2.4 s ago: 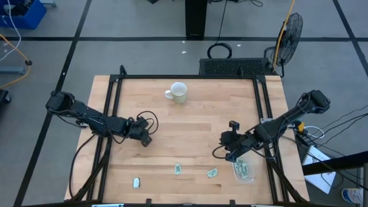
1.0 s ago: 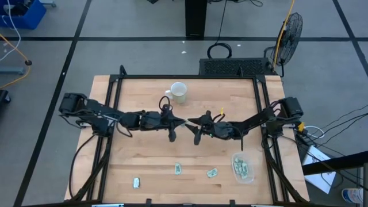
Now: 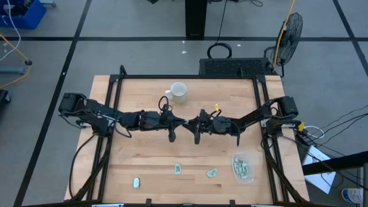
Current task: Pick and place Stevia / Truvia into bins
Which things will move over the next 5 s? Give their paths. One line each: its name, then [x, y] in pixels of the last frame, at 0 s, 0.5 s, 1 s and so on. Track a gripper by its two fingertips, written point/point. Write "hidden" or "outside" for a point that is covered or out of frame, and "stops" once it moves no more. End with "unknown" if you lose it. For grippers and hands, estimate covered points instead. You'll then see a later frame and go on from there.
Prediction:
green sweetener packet: [186, 122] [187, 122] [195, 129] [214, 144] hidden hidden hidden hidden hidden [241, 168] [241, 168]
robot's left gripper: [185, 120]/[186, 121] [185, 120]/[186, 122] [185, 121]/[186, 126] [177, 117]/[178, 123] [175, 118]/[176, 124] [175, 116]/[176, 122] [174, 114]/[176, 120] [174, 114]/[176, 120] [174, 117]/[175, 123] [168, 126]/[169, 132] [168, 126]/[169, 132]
robot's right gripper: [182, 124]/[183, 121] [183, 123]/[183, 123] [184, 125]/[184, 125] [209, 143]/[209, 143] [238, 173]/[238, 173] [244, 168]/[244, 168] [242, 169]/[242, 168] [239, 167]/[240, 165] [231, 162]/[232, 160] [215, 163]/[215, 158] [212, 172]/[211, 167]

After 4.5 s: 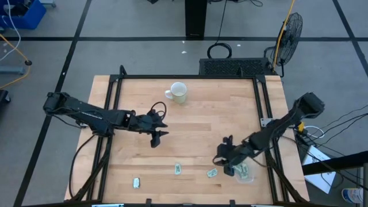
green sweetener packet: [212, 172] [212, 172] [212, 172] [213, 173] [214, 173] [214, 172] hidden hidden hidden [207, 163] hidden
robot's right gripper: [215, 163]/[215, 158] [212, 172]/[211, 167] [214, 172]/[213, 167] [216, 174]/[216, 173] [215, 170]/[215, 170] [214, 167]/[213, 166] [210, 179]/[208, 174] [212, 177]/[210, 172] [209, 172]/[207, 167] [206, 167]/[205, 163] [204, 163]/[204, 162]

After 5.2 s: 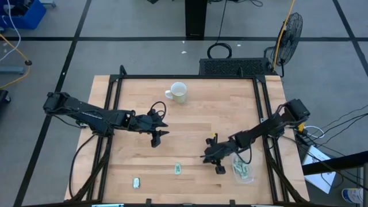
green sweetener packet: [178, 168] [178, 168] [178, 168] [178, 168] [178, 168] [178, 168] [178, 169] [178, 169] [178, 168] [183, 162] hidden
robot's left gripper: [168, 126]/[169, 132] [168, 126]/[169, 132] [168, 126]/[169, 132] [168, 126]/[169, 132] [166, 129]/[167, 135] [164, 144]/[164, 151] [147, 163]/[146, 169] stops
robot's right gripper: [203, 163]/[203, 162] [222, 161]/[222, 161] [244, 167]/[244, 167] [244, 162]/[244, 161] [236, 162]/[236, 158] [212, 156]/[212, 152] [186, 168]/[184, 162] [175, 166]/[173, 160] [180, 167]/[178, 161] [182, 162]/[182, 162] [224, 158]/[224, 157]

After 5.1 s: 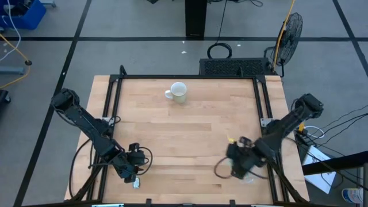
pale green sweetener packet: [136, 183] [136, 183] [136, 183] [136, 183] [136, 183] hidden hidden [149, 166] [150, 165] [155, 159] [171, 144]
robot's left gripper: [144, 163]/[143, 170] [145, 162]/[144, 169] [145, 162]/[145, 169] [139, 169]/[140, 175] [133, 178]/[133, 184] [144, 167]/[144, 169] [154, 152]/[154, 153] [152, 159]/[152, 163] [153, 158]/[153, 165] [155, 158]/[155, 158] [174, 142]/[174, 143]
robot's right gripper: [232, 160]/[232, 159] [244, 165]/[245, 162] [236, 164]/[237, 159] [208, 160]/[208, 154] [204, 152]/[204, 146] [200, 143]/[200, 138] [202, 139]/[203, 134] [202, 140]/[202, 135] [202, 142]/[202, 137] [202, 140]/[202, 136] [200, 137]/[200, 132]

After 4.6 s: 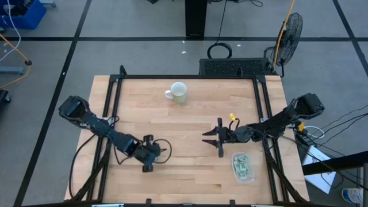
pale green sweetener packet: [156, 158] [174, 140] [185, 131] [186, 133] [187, 135] [187, 137] [188, 137] [189, 136] [211, 148] hidden hidden
robot's left gripper: [157, 156]/[157, 156] [178, 139]/[178, 139] [187, 125]/[187, 127] [188, 123]/[188, 125] [181, 111]/[181, 112] [179, 112]/[180, 114] [178, 115]/[179, 116] [178, 116]/[179, 117] [178, 116]/[179, 118] [178, 116]/[178, 118] [178, 112]/[178, 114]
robot's right gripper: [202, 139]/[202, 135] [198, 137]/[198, 132] [187, 133]/[188, 128] [187, 132]/[188, 127] [186, 138]/[187, 133] [185, 141]/[186, 134] [186, 139]/[186, 133] [185, 134]/[186, 134] [205, 146]/[205, 145] [233, 161]/[233, 160] [242, 159]/[243, 158]

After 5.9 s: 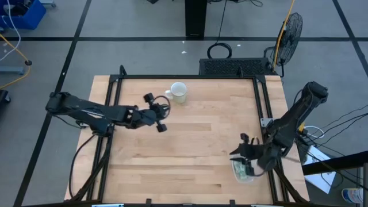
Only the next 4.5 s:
robot's left gripper: [170, 106]/[170, 107] [140, 104]/[140, 106] [140, 116]/[140, 118] [141, 114]/[141, 116] [145, 116]/[145, 117] [145, 117]/[145, 119] [147, 119]/[147, 120] stops
robot's right gripper: [231, 160]/[230, 155] [239, 149]/[238, 145] [240, 150]/[238, 146] [234, 135]/[233, 132] [233, 130]/[232, 127] [230, 127]/[230, 124] stops

